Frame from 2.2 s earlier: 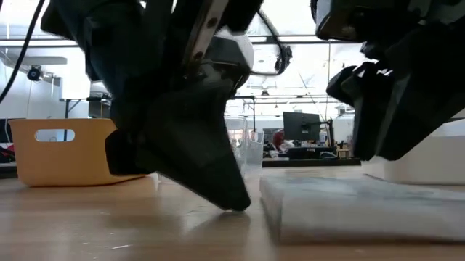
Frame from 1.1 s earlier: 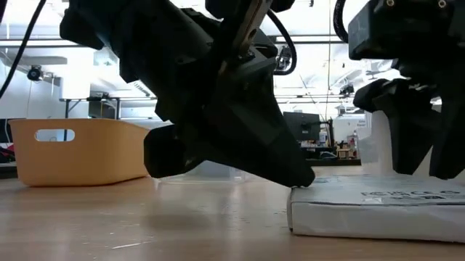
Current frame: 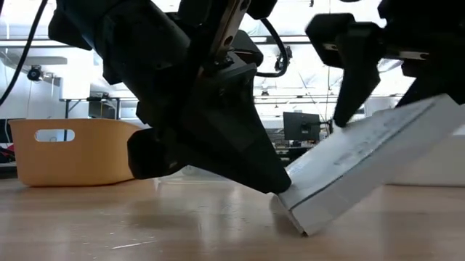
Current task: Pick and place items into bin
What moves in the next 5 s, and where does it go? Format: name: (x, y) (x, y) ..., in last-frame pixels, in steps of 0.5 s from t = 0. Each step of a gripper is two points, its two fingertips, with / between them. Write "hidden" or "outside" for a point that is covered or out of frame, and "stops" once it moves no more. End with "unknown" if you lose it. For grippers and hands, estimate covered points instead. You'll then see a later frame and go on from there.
flat white cardboard box: (373, 160) (365, 144) (381, 124) (396, 105) (424, 97) (429, 132) hidden hidden hidden hidden hidden
robot's left gripper: (281, 214)/(281, 214) (279, 220)/(279, 220) (295, 137)/(295, 137) (261, 46)/(261, 46) (260, 56)/(260, 56) (257, 65)/(258, 65) (248, 68)/(252, 66) (244, 59)/(249, 54) (219, 70)/(225, 65) (208, 83)/(213, 80) (207, 84)/(212, 81)
robot's right gripper: (373, 141)/(339, 128) (358, 135)/(321, 119) (347, 108)/(343, 107) (393, 64)/(395, 65) (421, 77)/(429, 80) (441, 106)/(464, 109) (459, 77)/outside (395, 81)/(400, 85) outside outside (433, 140)/(433, 140)

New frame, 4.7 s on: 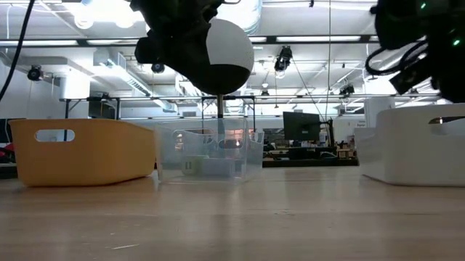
white plastic bin: (424, 146) (415, 147) (407, 147) (400, 148) stops
clear plastic bin: (209, 151) (209, 151) (209, 151) (209, 151) (211, 149) (222, 150) stops
robot's left gripper: (207, 83)/(212, 80) (206, 83)/(211, 80) (218, 89)/(223, 85) (221, 97)/(225, 94) (250, 128)/(256, 125) (256, 96)/(261, 93) outside outside outside (134, 0)/outside (121, 22)/(121, 21)
robot's right gripper: outside outside outside (429, 99)/(429, 99) (428, 101)/(428, 101) (417, 102)/(417, 102) (363, 64)/(363, 64) (374, 30)/(374, 30) outside outside (386, 14)/(386, 14)

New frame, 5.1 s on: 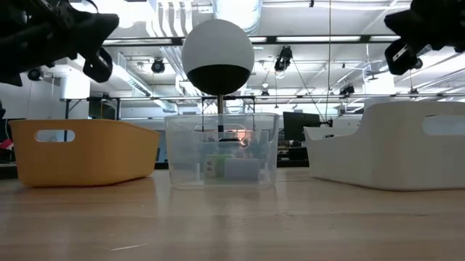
robot's left gripper: (120, 21)/(120, 20) (120, 22)/(119, 21) outside outside outside outside outside (102, 32)/(101, 31) (101, 27)/(100, 26) (103, 31)/(102, 30) (103, 31)/(102, 30)
robot's right gripper: (385, 21)/(385, 21) (373, 43)/(373, 43) (372, 44)/(372, 44) (373, 43)/(373, 43) (371, 51)/(371, 51) (372, 41)/(372, 41) (372, 42)/(372, 42) (371, 58)/(371, 58) (371, 53)/(371, 53) stops

